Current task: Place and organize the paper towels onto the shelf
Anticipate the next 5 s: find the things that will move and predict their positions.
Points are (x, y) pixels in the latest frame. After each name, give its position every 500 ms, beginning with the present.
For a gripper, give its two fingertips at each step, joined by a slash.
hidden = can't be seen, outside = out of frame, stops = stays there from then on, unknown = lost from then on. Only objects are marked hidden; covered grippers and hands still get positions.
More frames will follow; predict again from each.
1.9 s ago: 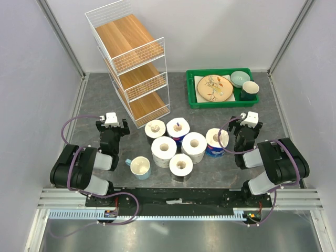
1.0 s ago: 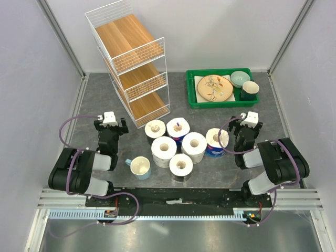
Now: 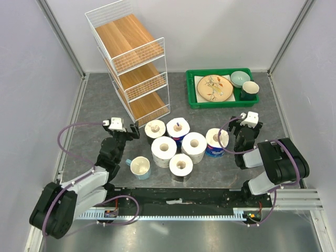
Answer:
white wire shelf with wooden tiers: (132, 64) (132, 64) (132, 64) (125, 65) (115, 68) (111, 69) (111, 69) (111, 69) (111, 69) (103, 69) (91, 67)
robot's left gripper: (120, 120)/(137, 121) (125, 111)/(142, 112) (118, 109)/(136, 107) (99, 114)/(116, 108) (91, 123)/(103, 112) (90, 121)/(101, 110) (109, 122)/(121, 116) (131, 126)/(148, 125) (134, 113)/(151, 110) (115, 117)/(131, 110) (87, 127)/(96, 114)

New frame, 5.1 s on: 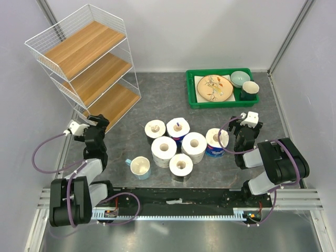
white wire shelf with wooden tiers: (89, 67) (92, 67) (94, 67) (94, 67) (94, 67) (94, 67) (94, 67) (94, 67) (94, 67) (99, 66) (106, 65)
robot's left gripper: (91, 127)/(100, 115) (111, 121)/(123, 113) (107, 126)/(121, 118) (106, 127)/(120, 119) (98, 129)/(112, 119) (99, 123)/(110, 115) (95, 117)/(107, 108) (101, 108)/(109, 104) (108, 105)/(108, 105) (125, 101)/(125, 101) (143, 101)/(143, 101)
robot's right gripper: (235, 119)/(252, 123) (235, 119)/(252, 123) (235, 114)/(253, 117) (199, 71)/(217, 72) (164, 83)/(178, 80) (163, 91)/(177, 87) (164, 93)/(179, 89) (166, 95)/(180, 90) (168, 96)/(183, 91) (172, 95)/(186, 91) (175, 95)/(190, 91)

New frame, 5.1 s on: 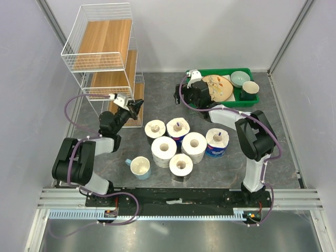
white wire shelf with wooden tiers: (107, 65) (130, 59) (146, 58) (149, 58) (149, 58) (149, 58) (149, 58) (148, 57) (146, 59) (138, 61) (132, 62)
robot's left gripper: (144, 100)/(144, 100) (156, 101)/(156, 101) (162, 109)/(162, 110) (152, 111)/(159, 119) (142, 108)/(152, 113) (151, 113)/(162, 119) (151, 103)/(164, 106) (154, 103)/(157, 104) (134, 100)/(134, 100) (117, 98)/(117, 98) (104, 107)/(120, 101)
robot's right gripper: (176, 95)/(190, 91) (183, 91)/(198, 89) (184, 91)/(199, 89) (186, 92)/(201, 90) (191, 79)/(206, 78) (187, 75)/(202, 73) (184, 76)/(197, 74) (187, 74)/(187, 74) (185, 83)/(185, 83) (176, 93)/(176, 93) (169, 99)/(175, 95)

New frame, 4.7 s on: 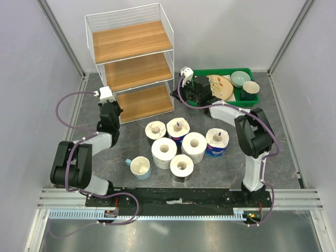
black-wrapped paper roll: (156, 133) (156, 133) (156, 133) (156, 133) (156, 133) (156, 133) (156, 133) (155, 133) (154, 129) (154, 123) (155, 110)
robot's left gripper: (112, 99)/(113, 99) (102, 109)/(117, 102) (104, 118)/(118, 111) (121, 124)/(135, 120) (134, 131)/(149, 130) (140, 130)/(155, 129) (140, 130)/(154, 129) (143, 131)/(154, 131) (146, 130)/(151, 130) (141, 122)/(146, 120) (145, 106)/(150, 104)
robot's right gripper: (172, 94)/(172, 94) (172, 102)/(179, 98) (189, 103)/(199, 100) (208, 113)/(220, 112) (213, 120)/(225, 120) (214, 121)/(227, 122) stops

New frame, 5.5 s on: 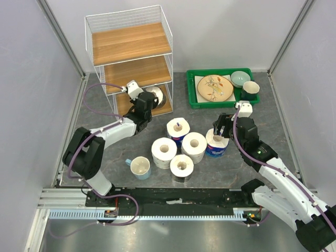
robot's left gripper: (145, 99)/(150, 96) (147, 100)/(151, 97) (147, 100)/(151, 97) (145, 103)/(150, 99) (143, 105)/(151, 99) (134, 109)/(145, 100) (141, 120)/(154, 116) (172, 158)/(189, 164) (154, 168)/(172, 169) (157, 168)/(176, 167) (160, 168)/(178, 168)
robot's right gripper: (214, 123)/(229, 123) (214, 123)/(229, 123) (214, 123)/(229, 124) (214, 124)/(229, 124) (214, 124)/(229, 124) (214, 124)/(228, 124) (220, 119)/(236, 123) (224, 120)/(239, 125) stops

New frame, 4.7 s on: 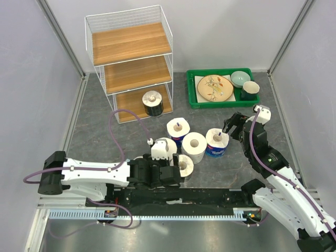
black-wrapped paper roll: (182, 169) (182, 169) (182, 169) (182, 169) (179, 160) (161, 134) (138, 110) (137, 113) (133, 107) (136, 109) (136, 105)
robot's left gripper: (159, 168)/(177, 168) (160, 165)/(179, 164) (166, 165)/(180, 164) (171, 164)/(177, 164) (169, 158)/(175, 158) (147, 132)/(153, 130) (125, 112)/(131, 110) (126, 114)/(131, 112) (123, 109)/(128, 106) (126, 110)/(131, 107) (126, 106)/(132, 103)

